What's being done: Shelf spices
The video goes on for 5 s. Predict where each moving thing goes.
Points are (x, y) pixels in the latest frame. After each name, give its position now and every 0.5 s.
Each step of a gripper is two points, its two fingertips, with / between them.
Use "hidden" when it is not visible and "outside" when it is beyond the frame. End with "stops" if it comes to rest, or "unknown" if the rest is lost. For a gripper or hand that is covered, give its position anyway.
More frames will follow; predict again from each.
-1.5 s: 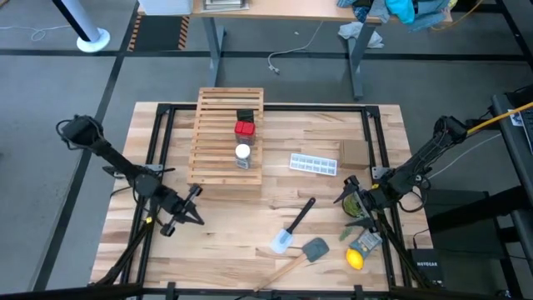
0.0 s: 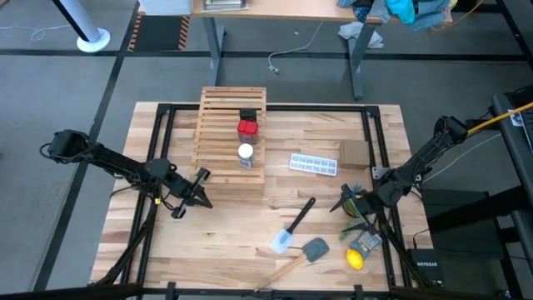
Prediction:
robot's left gripper: (215, 207)/(215, 207) (215, 207)/(215, 207) (216, 207)/(216, 207) (216, 208)/(216, 208) (213, 206)/(213, 206) (206, 209)/(206, 209) (200, 212)/(200, 212) (195, 211)/(195, 211) (190, 208)/(190, 208) stops
robot's right gripper: (342, 232)/(330, 213) (337, 226)/(328, 206) (339, 228)/(329, 208) (339, 228)/(329, 208) (339, 228)/(329, 208) (339, 228)/(329, 208) (339, 228)/(329, 208) (339, 228)/(329, 208) (340, 227)/(330, 207) (344, 223)/(333, 202) (341, 212)/(335, 190)

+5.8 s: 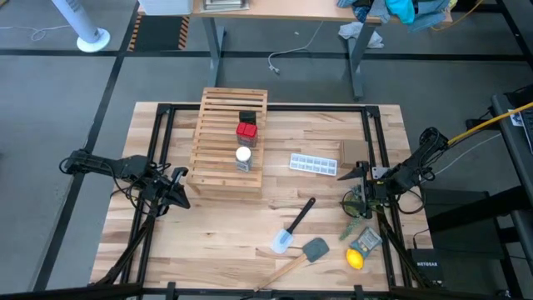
robot's left gripper: (190, 208)/(190, 208) (190, 208)/(190, 208) (197, 197)/(197, 197) (203, 180)/(203, 180) stops
robot's right gripper: (339, 203)/(338, 181) (335, 193)/(335, 171) (334, 190)/(335, 168) (334, 190)/(335, 168) (332, 187)/(335, 165) (330, 163)/(339, 144) (331, 155)/(342, 137) (331, 156)/(341, 138) (330, 182)/(329, 163) stops

